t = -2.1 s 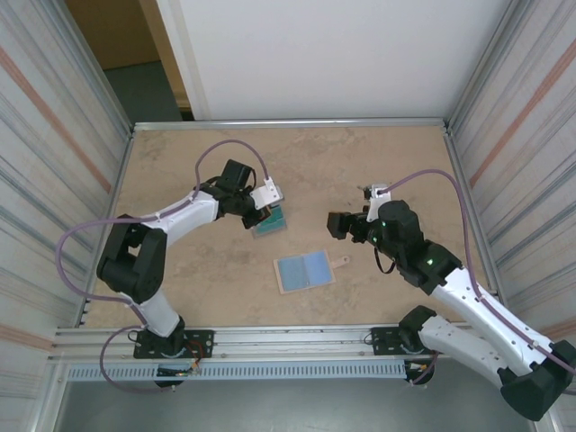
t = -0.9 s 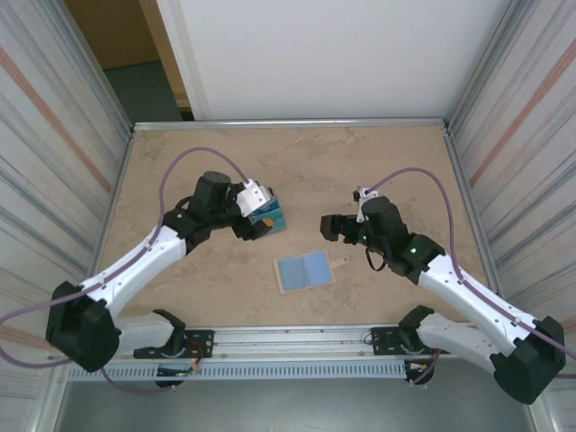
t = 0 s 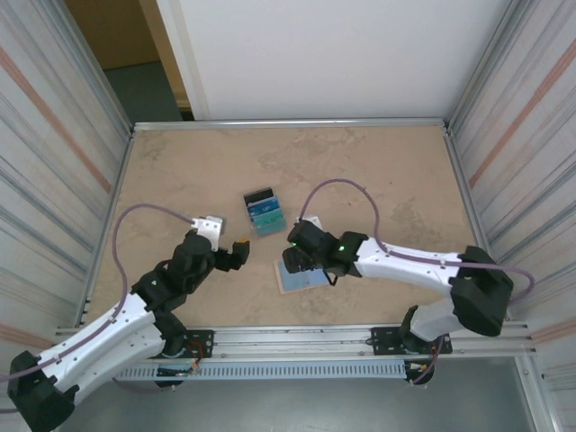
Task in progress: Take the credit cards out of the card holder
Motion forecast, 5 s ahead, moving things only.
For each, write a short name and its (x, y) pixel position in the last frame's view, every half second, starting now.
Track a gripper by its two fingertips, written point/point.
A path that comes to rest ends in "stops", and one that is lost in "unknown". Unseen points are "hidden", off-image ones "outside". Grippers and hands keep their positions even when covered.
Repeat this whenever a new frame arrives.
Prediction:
robot's left gripper: (212, 231)/(244, 239) (203, 239)/(236, 241) (205, 239)/(238, 242) (207, 240)/(239, 242) (207, 239)/(239, 242) (210, 235)/(243, 239) (226, 233)/(258, 241) (249, 244)/(279, 258) (251, 253)/(280, 266) (250, 256)/(279, 268) (251, 258)/(280, 270)
robot's right gripper: (291, 256)/(318, 248) (283, 270)/(299, 265) (282, 278)/(297, 273) (283, 280)/(297, 275) (287, 277)/(296, 275) (294, 271)/(301, 269) (311, 266)/(318, 265) (328, 258)/(336, 258) (315, 252)/(321, 252) (303, 263)/(309, 264) (300, 265)/(304, 266)

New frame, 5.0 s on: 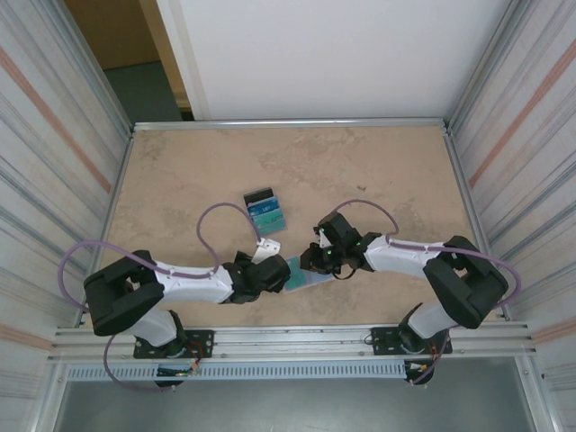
robot's left gripper: (250, 258)/(280, 270) (251, 258)/(281, 269) (251, 257)/(280, 269) (249, 256)/(278, 268) (249, 256)/(278, 268) (249, 256)/(278, 268) (249, 253)/(277, 267) (247, 248)/(275, 264) (261, 242)/(288, 260) stops

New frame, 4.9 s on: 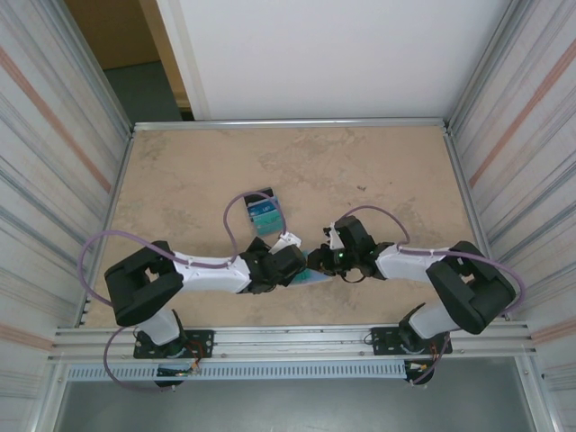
teal credit card: (300, 266) (302, 264) (311, 256) (311, 250) (298, 249) (292, 248) (288, 246) (284, 237) (285, 231) (290, 233) (293, 238)
robot's left gripper: (264, 245)/(290, 263) (264, 245)/(290, 263) (258, 243)/(285, 261) (228, 216)/(261, 227) (255, 216)/(273, 239) (285, 239)/(288, 253) (286, 250)/(286, 250) (274, 234)/(275, 235) (280, 230)/(280, 231) (279, 228)/(284, 236) (272, 221)/(282, 241)
robot's right gripper: (305, 264)/(308, 265) (303, 263)/(303, 264) (316, 257)/(316, 257) (319, 243)/(319, 243) (301, 246)/(301, 245) (295, 252)/(295, 251) (297, 250)/(303, 240) (303, 244)/(318, 228) (295, 241)/(302, 228) (298, 237)/(298, 236) (303, 244)/(303, 244)

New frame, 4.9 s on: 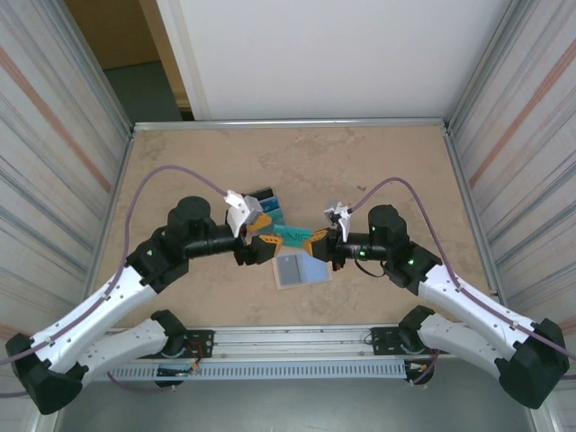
teal credit card: (293, 237) (293, 246) (285, 231) (277, 219) (274, 218) (271, 217) stops
robot's left gripper: (271, 222)/(281, 242) (285, 231)/(290, 247) (288, 241)/(289, 242) (278, 214)/(278, 215) (273, 212)/(273, 213) (272, 212)/(273, 213) (273, 212)/(273, 213) (273, 210)/(274, 213) (264, 197)/(271, 207) (219, 206)/(249, 220) (198, 224)/(231, 227)
robot's right gripper: (303, 243)/(303, 243) (299, 250)/(299, 250) (299, 252)/(306, 240) (307, 238)/(331, 220) (317, 223)/(347, 214) (319, 221)/(349, 213) (320, 219)/(350, 212) (320, 219)/(350, 213) (323, 226)/(348, 222) (304, 258)/(316, 254) (284, 272)/(295, 267)

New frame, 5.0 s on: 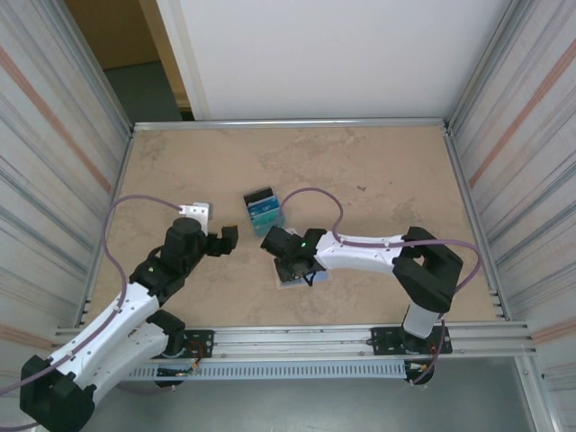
robot's left gripper: (199, 223)/(231, 226) (195, 225)/(228, 227) (195, 226)/(228, 228) (195, 226)/(228, 228) (199, 220)/(232, 225) (219, 218)/(251, 232) (236, 226)/(265, 244) (244, 233)/(272, 252) (253, 244)/(279, 263) stops
robot's right gripper: (285, 271)/(296, 266) (279, 277)/(293, 272) (281, 276)/(291, 273) (288, 272)/(291, 272) (297, 267)/(303, 265) (314, 262)/(321, 261) (323, 263)/(329, 263) (325, 261)/(331, 260) (317, 254)/(323, 254) (303, 260)/(308, 261) (300, 263)/(304, 265)

